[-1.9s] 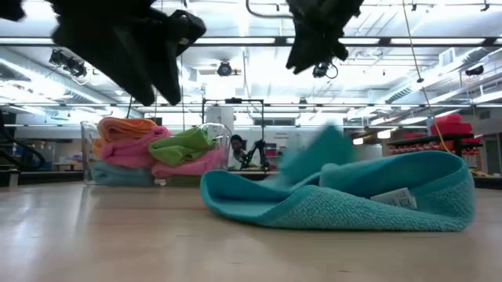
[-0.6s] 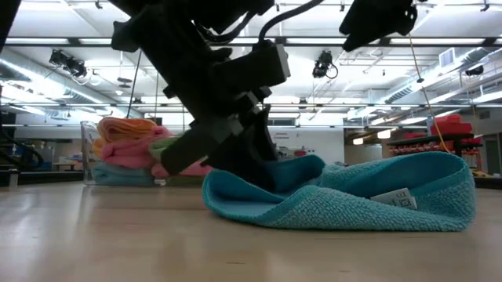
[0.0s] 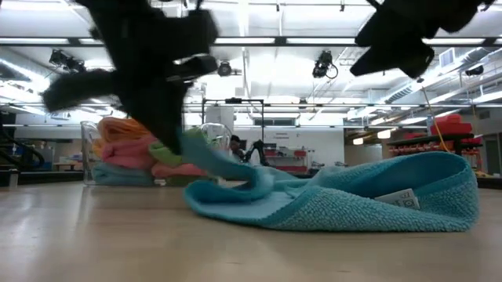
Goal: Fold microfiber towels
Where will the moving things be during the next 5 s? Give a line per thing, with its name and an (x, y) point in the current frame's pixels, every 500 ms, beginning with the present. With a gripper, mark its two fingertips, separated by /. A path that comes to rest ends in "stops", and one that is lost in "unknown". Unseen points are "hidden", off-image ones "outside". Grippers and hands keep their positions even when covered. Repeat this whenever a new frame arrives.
turquoise microfiber towel: (336, 193) (314, 196) (308, 197) (307, 197) (318, 195) (335, 190) (331, 198) (336, 200) (314, 202) (284, 204) (267, 205)
robot's left gripper: (186, 153)/(185, 154) (111, 159)/(110, 159) (109, 153)/(80, 159) (110, 159)/(79, 165) (198, 151)/(179, 156) (185, 210)/(169, 219) (163, 218)/(144, 226) (148, 220)/(129, 227) (109, 199)/(88, 203) (113, 195)/(90, 199) (121, 193)/(99, 197)
robot's right gripper: (352, 49)/(348, 75) (321, 136)/(324, 141) (291, 181)/(294, 177) (311, 196)/(311, 195) (318, 172)/(318, 172) (348, 150)/(348, 151) (363, 151)/(358, 153) (446, 185)/(429, 183) (426, 179)/(411, 181) (313, 132)/(307, 139) (289, 160)/(282, 166)

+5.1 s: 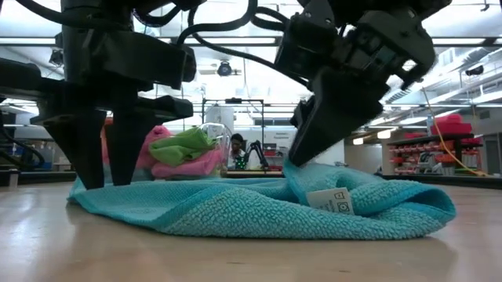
turquoise microfiber towel: (267, 205) (268, 206) (286, 201) (292, 204) (298, 208) (298, 208) (300, 210) (304, 213) (309, 215) (314, 218) (314, 218)
robot's left gripper: (121, 193)/(99, 197) (122, 193)/(102, 196) (124, 192)/(105, 195) (123, 192)/(105, 195) (111, 193)/(94, 196) (123, 191)/(104, 194) (128, 190)/(109, 193) (129, 190)/(112, 193) (156, 156)/(140, 157) (223, 147)/(215, 148) (258, 169)/(256, 171)
robot's right gripper: (290, 163)/(282, 169) (296, 172)/(296, 172) (415, 144)/(415, 144) (452, 162)/(449, 162) outside/(498, 156) (342, 99)/(333, 115) (326, 204)/(318, 209) outside/(459, 246) outside (362, 185)/(353, 177) (382, 209)/(361, 195)

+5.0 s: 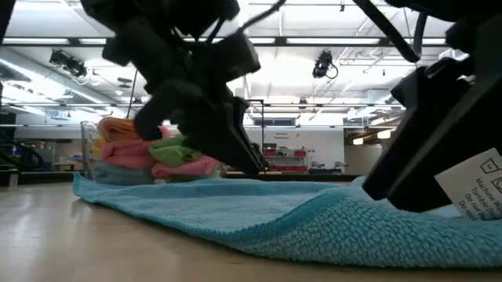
turquoise microfiber towel: (314, 218) (322, 219) (331, 222) (327, 223) (321, 222) (318, 222) (316, 222) (308, 221) (310, 222) (315, 222) (323, 206)
robot's left gripper: (258, 169)/(256, 171) (241, 189)/(239, 191) (243, 188)/(242, 190) (239, 191)/(238, 192) (225, 192)/(223, 193) (206, 176)/(203, 177) (132, 190)/(125, 191) (94, 188)/(57, 194) (84, 181)/(43, 188) (63, 194)/(41, 197) (74, 173)/(74, 173)
robot's right gripper: (382, 209)/(361, 195) outside/(461, 247) outside outside/(440, 125) (467, 156)/(369, 162) outside/(393, 159) (493, 159)/(368, 159) outside/(402, 268) outside outside outside

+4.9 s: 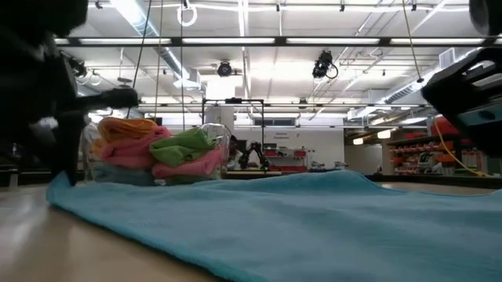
turquoise microfiber towel: (318, 222) (336, 161) (349, 163) (361, 170) (370, 176) (377, 180) (380, 183) (380, 183) (380, 180) (380, 179) (367, 172)
robot's left gripper: (73, 185)/(72, 185) (140, 139)/(139, 139) (215, 126)/(214, 127) (240, 134)/(239, 134) (242, 154)/(241, 154) (226, 156)/(226, 156) (241, 155)/(233, 163) (250, 155)/(240, 164) (253, 172)/(245, 178) (249, 168)/(248, 169) (190, 148)/(188, 148)
robot's right gripper: outside outside outside outside outside (500, 113)/(500, 114) (490, 103)/(489, 104) (485, 103)/(485, 104) (474, 99)/(474, 100) (468, 98)/(468, 99) (476, 93)/(475, 94)

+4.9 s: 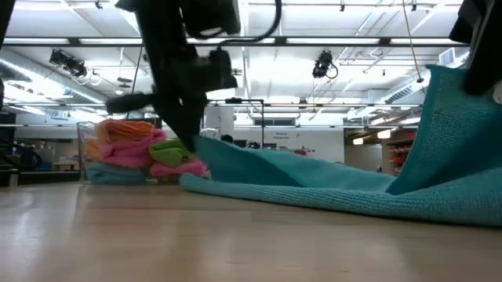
turquoise microfiber towel: (369, 174) (357, 158) (359, 170) (369, 178) (370, 180) (373, 185) (375, 186) (378, 184) (379, 184) (375, 187) (369, 191)
robot's left gripper: (197, 151)/(195, 152) (132, 130)/(130, 130) (169, 135)/(168, 135) (206, 151)/(205, 151) (218, 162)/(217, 162) (225, 162)/(224, 162) (231, 179)/(229, 181) (237, 176)/(234, 179) (241, 174)/(233, 181) (240, 175)/(232, 181) (236, 165)/(229, 170)
robot's right gripper: (471, 96)/(470, 97) outside (495, 71)/(493, 73) outside (474, 115)/(474, 116) (483, 117)/(482, 118) (481, 116)/(481, 117) (482, 108)/(482, 109) outside outside outside

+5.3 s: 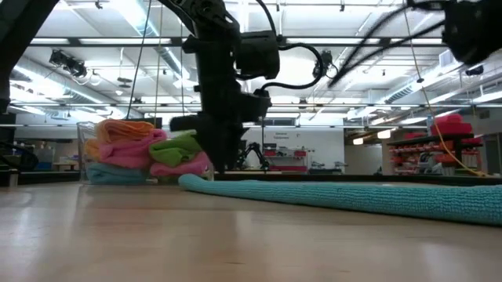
turquoise microfiber towel: (365, 197) (365, 197) (365, 197) (365, 197) (365, 198) (369, 199) (380, 200) (400, 200) (404, 199) (408, 193) (406, 193)
robot's left gripper: (232, 168)/(223, 172) (220, 174)/(206, 176) (206, 175)/(195, 176) (189, 176)/(178, 178) (189, 177)/(178, 178) (186, 177)/(177, 178) (197, 177)/(188, 178) (194, 177)/(185, 178) (195, 177)/(185, 178) (192, 177)/(182, 178) (190, 177)/(180, 179)
robot's right gripper: outside (493, 143)/(471, 142) outside outside outside outside outside outside outside (495, 177)/(495, 177) (487, 193)/(470, 190)

